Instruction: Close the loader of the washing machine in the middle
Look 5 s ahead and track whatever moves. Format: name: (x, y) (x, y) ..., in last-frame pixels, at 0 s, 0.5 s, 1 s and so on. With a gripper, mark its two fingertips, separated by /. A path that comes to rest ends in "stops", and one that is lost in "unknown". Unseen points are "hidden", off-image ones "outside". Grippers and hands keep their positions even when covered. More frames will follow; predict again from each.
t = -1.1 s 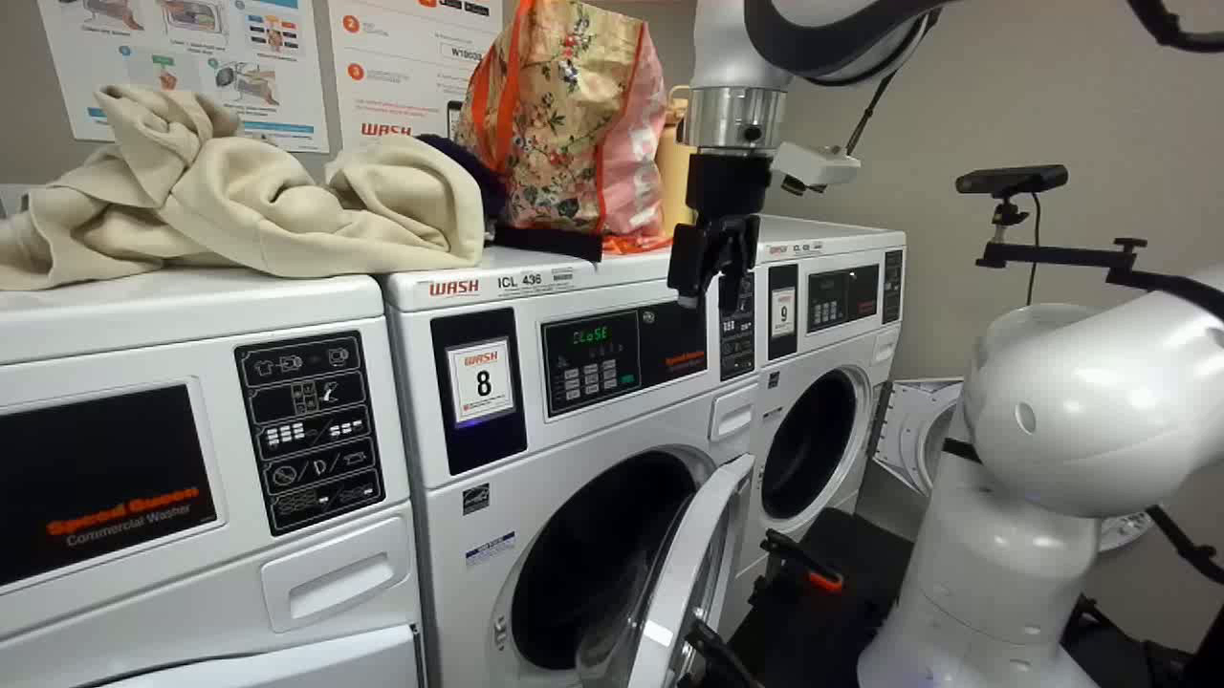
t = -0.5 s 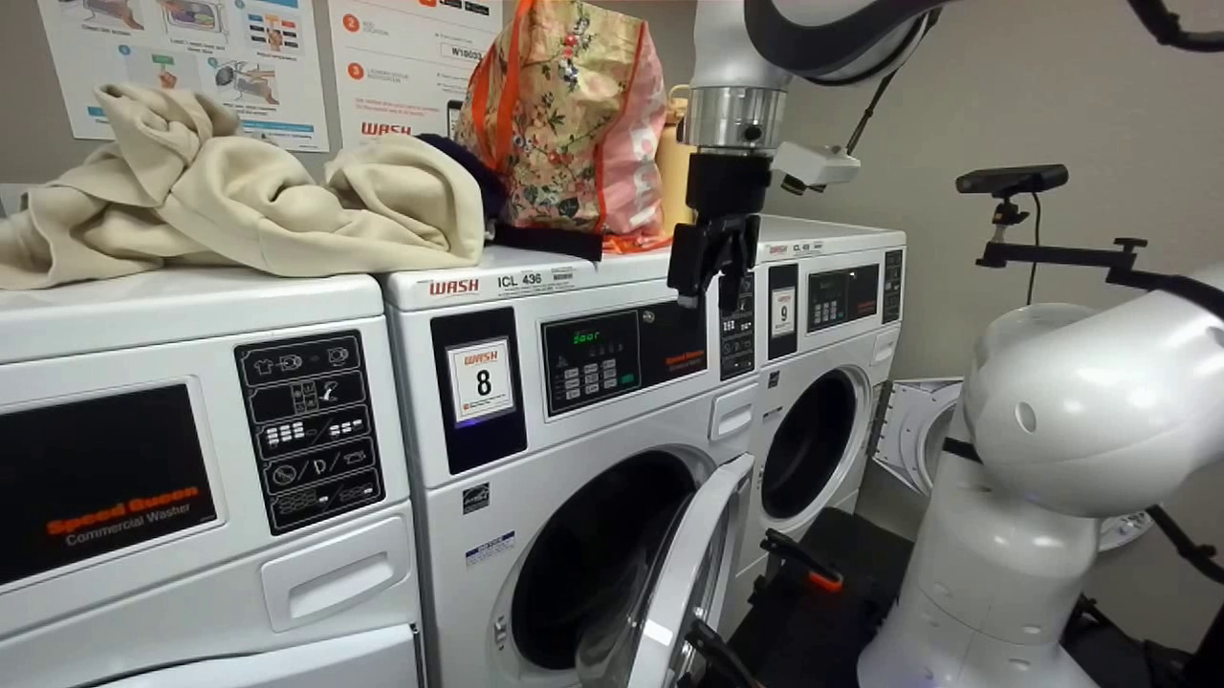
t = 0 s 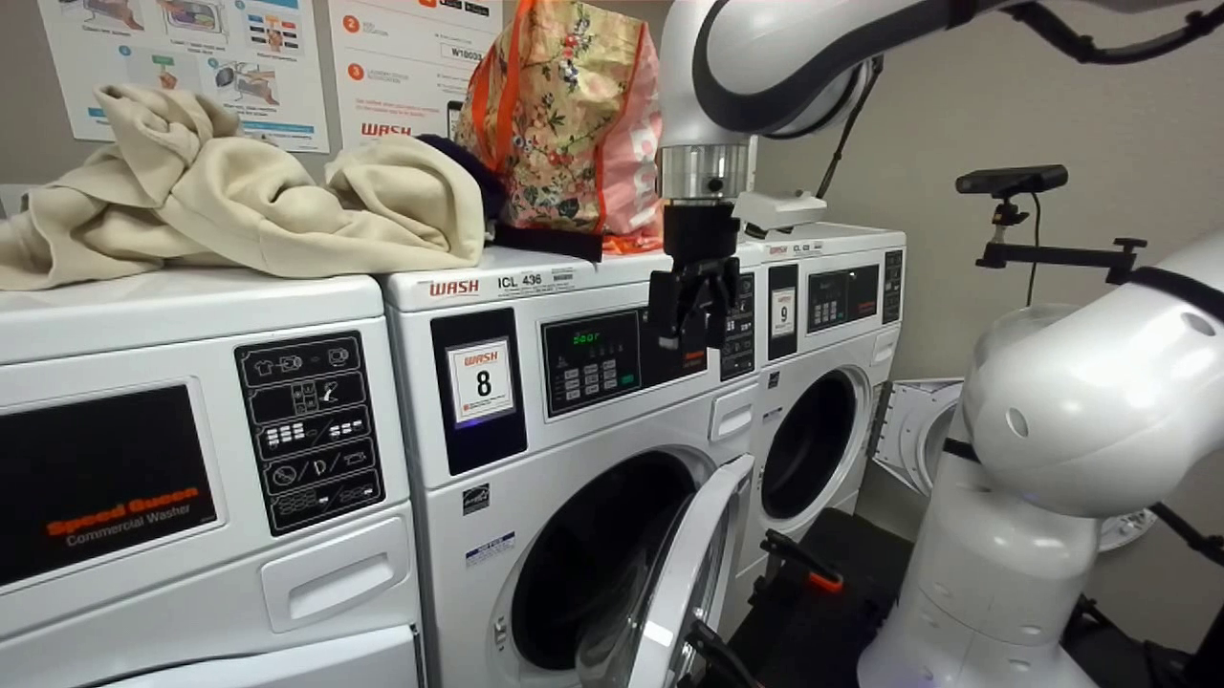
round white washer door with glass window: (677, 600) (677, 600) (677, 600) (677, 600) (677, 600) (672, 601) (661, 599) (648, 595) (635, 591) (628, 585) (621, 579)
gripper: (711, 347)/(673, 367) (705, 405)/(662, 428) (709, 472)/(663, 496) (739, 507)/(689, 531) (769, 541)/(718, 567) (763, 557)/(713, 583) (727, 554)/(680, 580) (696, 550)/(646, 573) (674, 547)/(623, 572) (665, 539)/(615, 566) (641, 528)/(592, 557)

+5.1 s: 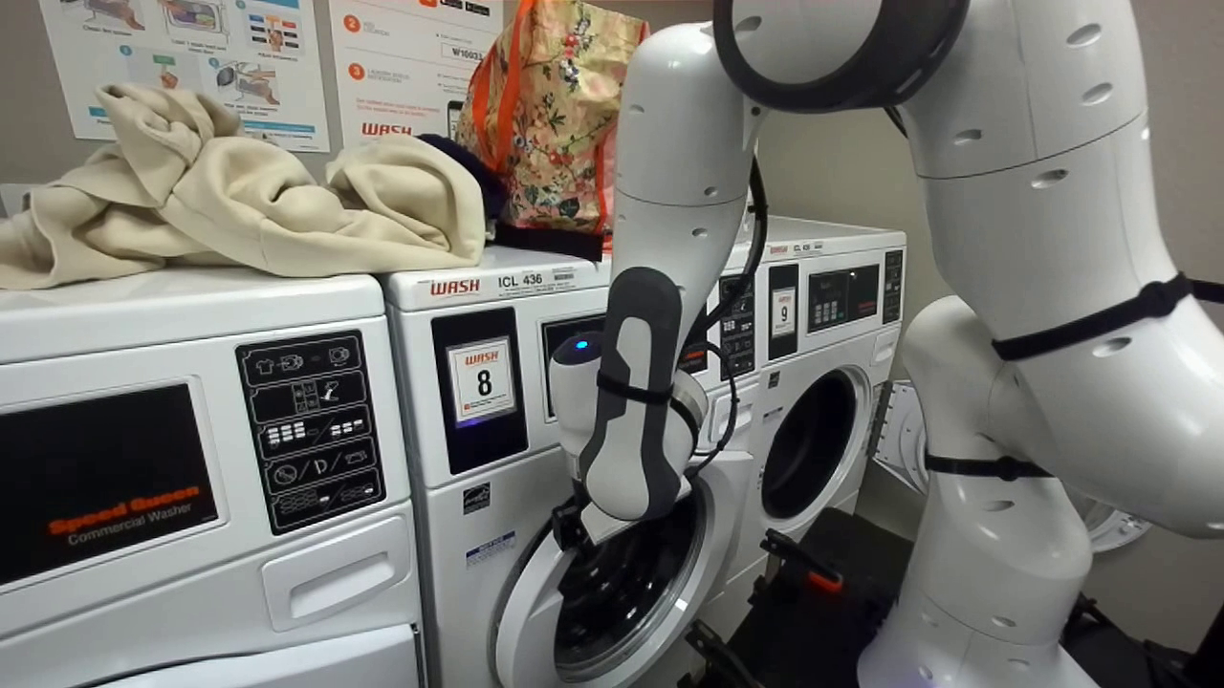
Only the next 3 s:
gripper: (632, 523)/(583, 551) (628, 517)/(580, 549) (629, 517)/(581, 548) (628, 504)/(579, 535) (612, 476)/(560, 507) (590, 452)/(537, 481) (599, 401)/(539, 427)

